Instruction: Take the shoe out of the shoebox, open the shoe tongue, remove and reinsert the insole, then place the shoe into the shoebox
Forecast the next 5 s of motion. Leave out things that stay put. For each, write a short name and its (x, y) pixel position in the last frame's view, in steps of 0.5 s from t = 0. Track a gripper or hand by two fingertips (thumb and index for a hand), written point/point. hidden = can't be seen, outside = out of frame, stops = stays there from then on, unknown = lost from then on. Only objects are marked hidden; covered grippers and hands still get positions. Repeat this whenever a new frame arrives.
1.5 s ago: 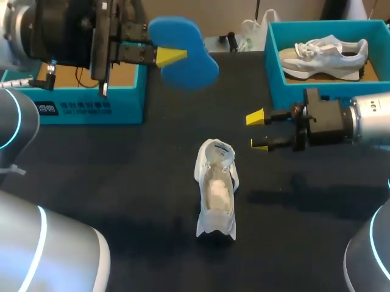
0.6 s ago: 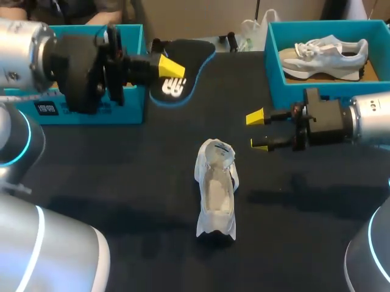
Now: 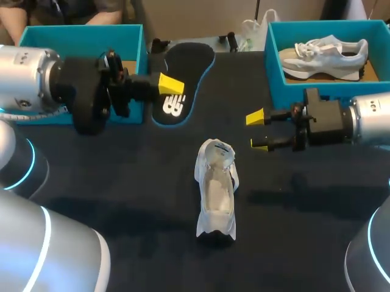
black and blue insole: (184, 83) (188, 94) (192, 106) (196, 117) (200, 124) (201, 127) (200, 127) (200, 128) (200, 123) stops
robot's left gripper: (182, 91)/(182, 93) (183, 119)/(183, 120) (184, 130)/(184, 131) (197, 131)/(197, 132) (203, 136)/(203, 136) (204, 139)/(204, 140) stops
robot's right gripper: (247, 123)/(251, 143) (246, 123)/(251, 143) (246, 123)/(251, 143) (246, 123)/(251, 143) (233, 113)/(239, 133) (219, 104)/(224, 126) (208, 110)/(212, 125) (203, 112)/(205, 122) (200, 111)/(201, 119) (200, 114)/(201, 118) (198, 116)/(198, 118)

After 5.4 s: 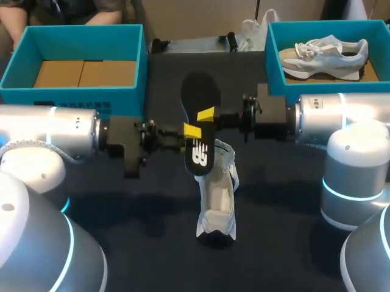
black and blue insole: (200, 122) (201, 131) (202, 137) stops
robot's left gripper: (201, 136)/(198, 143) (171, 113)/(163, 135) (161, 93)/(142, 117) (173, 75)/(147, 101) (189, 68)/(155, 88) (204, 68)/(166, 82) (213, 73)/(173, 78) (217, 75)/(177, 78) (199, 79)/(162, 89) (183, 89)/(153, 104) (174, 90)/(154, 113)
robot's right gripper: (198, 119)/(198, 120) (198, 128)/(199, 129) (199, 136)/(199, 137) stops

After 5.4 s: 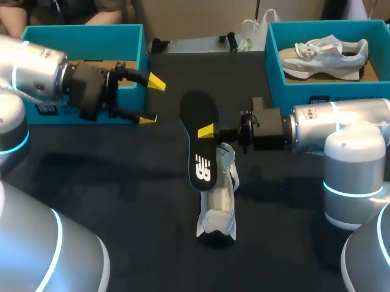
black and blue insole: (201, 139) (201, 139) (201, 139) (201, 139) (201, 137) (201, 137) (201, 137) (201, 136) (196, 139) (187, 153) (180, 169)
robot's left gripper: (164, 90)/(156, 118) (168, 100)/(165, 127) (186, 108)/(183, 134) (192, 109)/(191, 128) (197, 114)/(196, 125) (199, 117)/(199, 122) (203, 118)/(202, 123) (204, 121)/(203, 122) (202, 121)/(201, 123) (189, 135)/(189, 137) (176, 153)/(175, 154)
robot's right gripper: (198, 136)/(199, 137) (199, 136)/(199, 137) (199, 136)/(199, 137) (199, 136)/(199, 137) (199, 136)/(199, 137) (199, 136)/(199, 137) (199, 136)/(199, 137) (199, 136)/(199, 137) (207, 129)/(211, 135) (237, 122)/(244, 128) (249, 132)/(256, 123)

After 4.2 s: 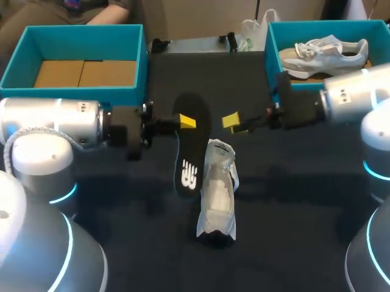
black and blue insole: (191, 144) (184, 160) (177, 176) (181, 199) (188, 218) (191, 223) (195, 228) (202, 229) (204, 225) (205, 219) (206, 212)
robot's left gripper: (195, 126)/(195, 128) (185, 149)/(184, 151) (177, 153)/(177, 155) (202, 187)/(201, 189) (202, 195)/(201, 197) (202, 204)/(202, 207) (206, 210)/(205, 212) (212, 211)/(212, 213) (214, 206)/(214, 209) (214, 204)/(214, 207) (215, 199)/(215, 202)
robot's right gripper: (223, 125)/(231, 129) (241, 126)/(248, 125) (250, 132)/(257, 120) (272, 143)/(274, 120) (276, 153)/(273, 125) (270, 179)/(264, 149) (265, 193)/(258, 162) (261, 210)/(254, 179) (255, 208)/(251, 177) (243, 214)/(242, 184) (240, 218)/(241, 188)

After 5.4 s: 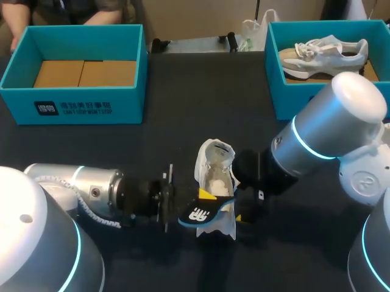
black and blue insole: (207, 210) (211, 213) (211, 210) (210, 208) (211, 206) (212, 204) (215, 200) (217, 196) (218, 197) (218, 203) (218, 201)
hand on the left: (19, 47)/(12, 52) outside outside outside outside outside outside (19, 47)/(13, 52) (18, 47)/(11, 52) (18, 45)/(12, 50) (25, 23)/(20, 28)
robot's left gripper: (216, 201)/(215, 204) (220, 203)/(219, 205) (221, 203)/(221, 206) (220, 202)/(219, 204) (220, 199)/(220, 201) (220, 198)/(220, 200) (217, 198)/(217, 200) (219, 197)/(219, 199) (220, 197)/(219, 199) (220, 194)/(220, 202) (225, 192)/(224, 203)

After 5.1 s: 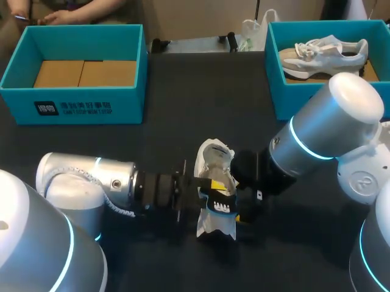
black and blue insole: (218, 201) (220, 200) (220, 195) (220, 192) (221, 190) (221, 186) stops
hand on the left: (27, 17)/(21, 23) (27, 12)/(21, 17) (24, 14)/(16, 19) (22, 15)/(12, 21) (21, 15)/(9, 20) (21, 15)/(9, 20) (21, 7)/(13, 12) outside outside (27, 23)/(22, 30) (28, 23)/(23, 30)
hand on the right: (44, 18)/(40, 23) outside outside outside outside outside (67, 2)/(72, 7) outside outside outside outside
robot's left gripper: (225, 192)/(224, 202) (225, 196)/(225, 199) (223, 194)/(223, 196) (225, 186)/(225, 198) (227, 194)/(227, 196) (226, 192)/(225, 194) (229, 189)/(228, 195) (228, 194)/(228, 196) (226, 192)/(225, 194) (230, 189)/(229, 196) (224, 195)/(223, 198)

